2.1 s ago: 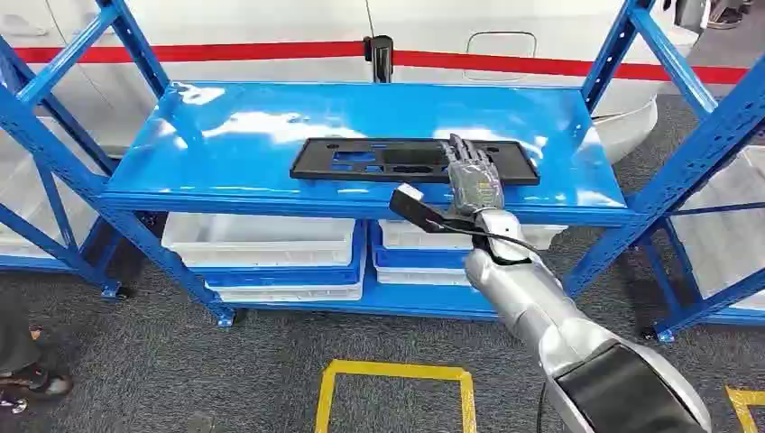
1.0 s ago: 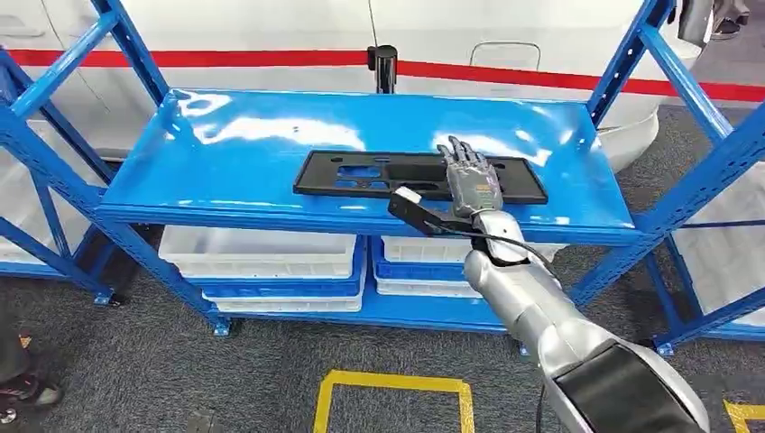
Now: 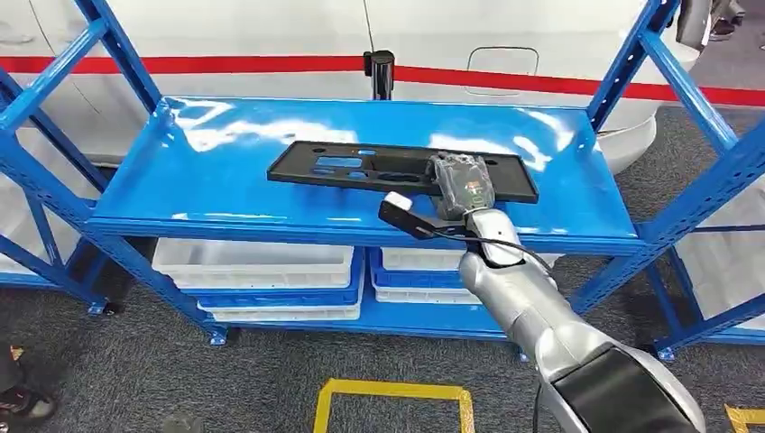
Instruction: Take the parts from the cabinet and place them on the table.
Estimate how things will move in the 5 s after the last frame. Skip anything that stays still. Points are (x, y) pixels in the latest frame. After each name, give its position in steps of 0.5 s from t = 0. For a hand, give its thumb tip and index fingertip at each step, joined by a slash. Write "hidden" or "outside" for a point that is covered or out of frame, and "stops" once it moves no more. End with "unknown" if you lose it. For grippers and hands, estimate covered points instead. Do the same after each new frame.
black plastic license plate holder: (403, 170) (401, 135) (411, 125) (424, 122) (438, 118) (439, 122) stops
right robot hand: (432, 183)/(432, 160) (444, 157)/(446, 133) (461, 152)/(462, 129) (478, 153)/(477, 130) (495, 153)/(493, 130) stops

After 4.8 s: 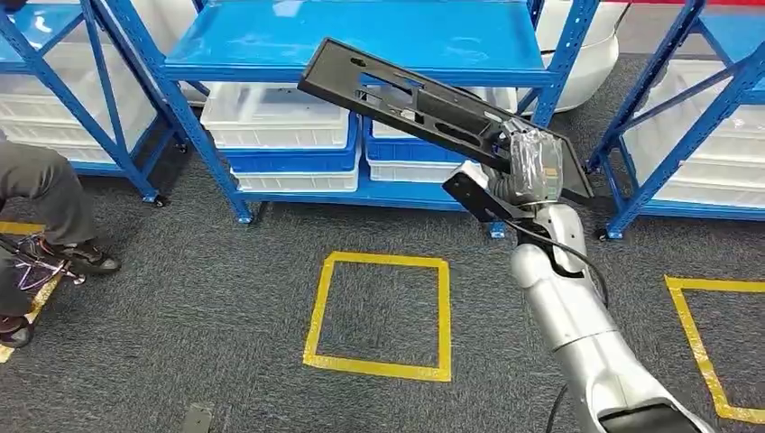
black plastic license plate holder: (446, 121) (443, 117) (442, 114) (449, 113) (475, 116) (491, 114) (500, 117) (500, 125) (513, 138) (517, 137) (520, 134)
right robot hand: (497, 155)/(496, 134) (496, 153)/(495, 132) (495, 152)/(494, 130) (501, 153)/(500, 132) (528, 164)/(528, 143) (547, 166)/(546, 144) (553, 166)/(553, 144) (552, 168)/(552, 147) (561, 176)/(561, 156) (562, 173)/(562, 153) (566, 172)/(566, 151)

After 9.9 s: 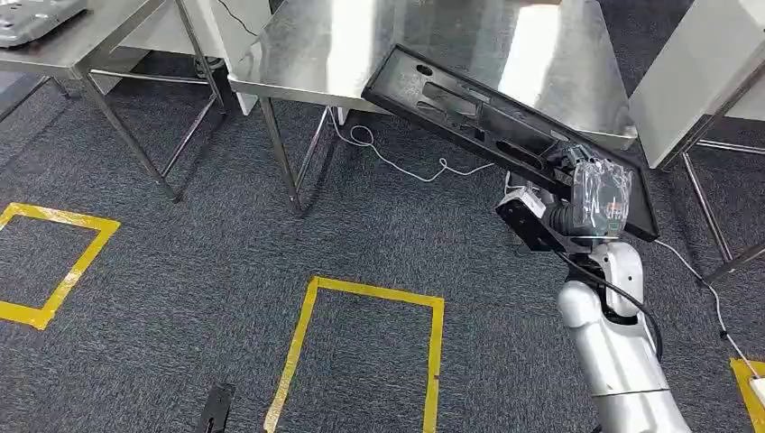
black plastic license plate holder: (510, 142) (508, 141) (506, 140) (503, 142) (502, 145) (501, 147) (494, 146) (491, 149) (490, 146) (491, 150) (485, 155)
right robot hand: (559, 176)/(559, 155) (557, 175)/(557, 154) (555, 173)/(555, 153) (552, 175)/(552, 155) (550, 177)/(550, 157) (548, 177)/(547, 158) (541, 175)/(540, 156) (535, 175)/(533, 156) (531, 172)/(530, 152) (532, 174)/(530, 155) (526, 178)/(524, 159)

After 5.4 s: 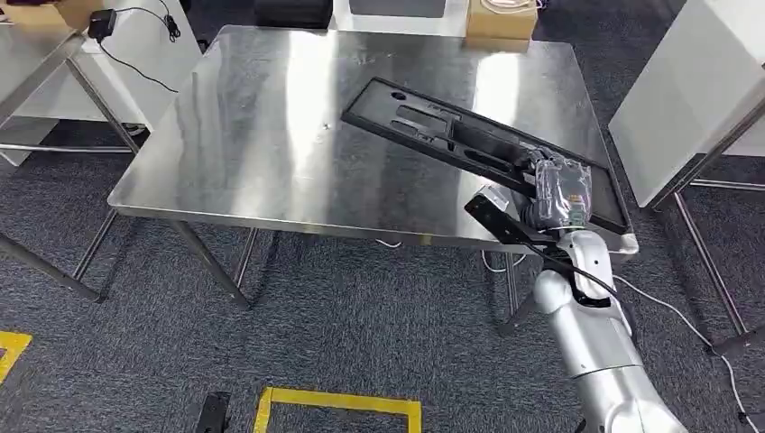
black plastic license plate holder: (485, 154) (482, 157) (490, 149) (498, 121) (474, 135) (451, 204) (442, 232) (442, 232) (447, 231) (427, 225) (434, 209)
right robot hand: (526, 178)/(524, 159) (522, 179)/(520, 160) (527, 171)/(525, 151) (528, 135)/(524, 115) (507, 135)/(502, 113) (510, 132)/(501, 98) (524, 125)/(515, 89) (547, 117)/(538, 83) (559, 106)/(552, 73) (567, 103)/(565, 71) (572, 102)/(571, 70)
left robot hand: outside outside outside (247, 412)/(210, 386) (245, 409)/(207, 386) (231, 405)/(201, 391) outside outside outside outside outside

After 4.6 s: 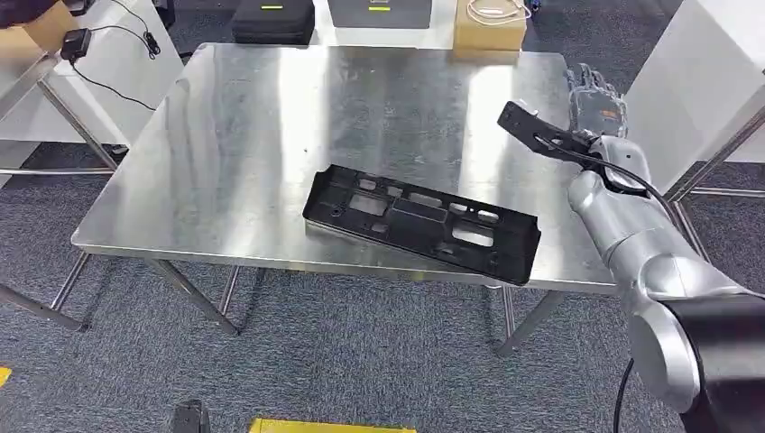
black plastic license plate holder: (422, 224) (438, 206) (421, 181) (444, 155) (438, 129) (451, 107) (448, 89) (437, 71) (428, 52) (430, 45) (431, 38)
right robot hand: (569, 103)/(568, 71) (573, 102)/(571, 69) (580, 98)/(585, 65) (600, 107)/(611, 73) (629, 139)/(647, 107) (626, 244)/(645, 216) (610, 330)/(631, 303) (596, 390)/(618, 364) outside outside outside

